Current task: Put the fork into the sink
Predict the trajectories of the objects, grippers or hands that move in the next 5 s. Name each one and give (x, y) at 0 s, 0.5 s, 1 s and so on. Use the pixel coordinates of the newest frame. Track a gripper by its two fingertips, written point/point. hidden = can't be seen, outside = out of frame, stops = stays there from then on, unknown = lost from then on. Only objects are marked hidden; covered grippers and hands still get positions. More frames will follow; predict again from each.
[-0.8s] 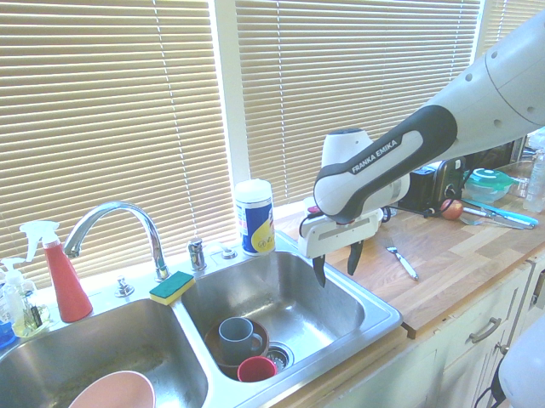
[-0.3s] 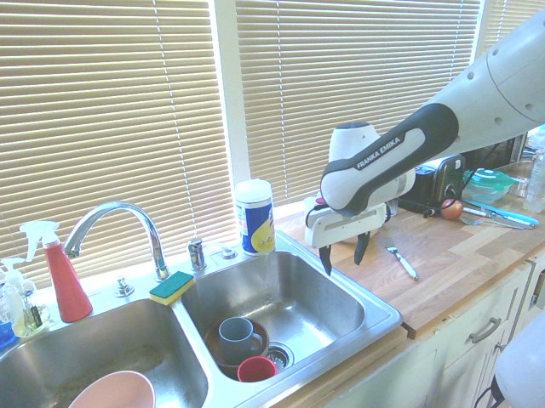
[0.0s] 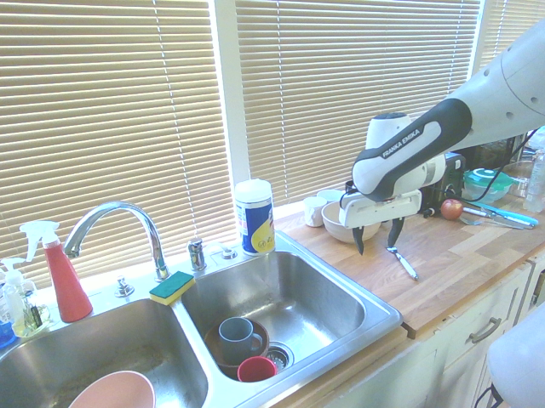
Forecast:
metal fork: (400, 258) (400, 258) (400, 258) (400, 258) (400, 258) (399, 259) (416, 257) (359, 247) (309, 252) (284, 286) (277, 317)
robot gripper: (361, 254)/(391, 247) (383, 250)/(412, 247) (385, 261)/(413, 258) (387, 266)/(414, 263) (391, 267)/(410, 264) (400, 266)/(407, 265) (417, 263)/(424, 261) (361, 254)/(368, 251) (313, 259)/(319, 256) (286, 292)/(293, 289) (279, 322)/(285, 319)

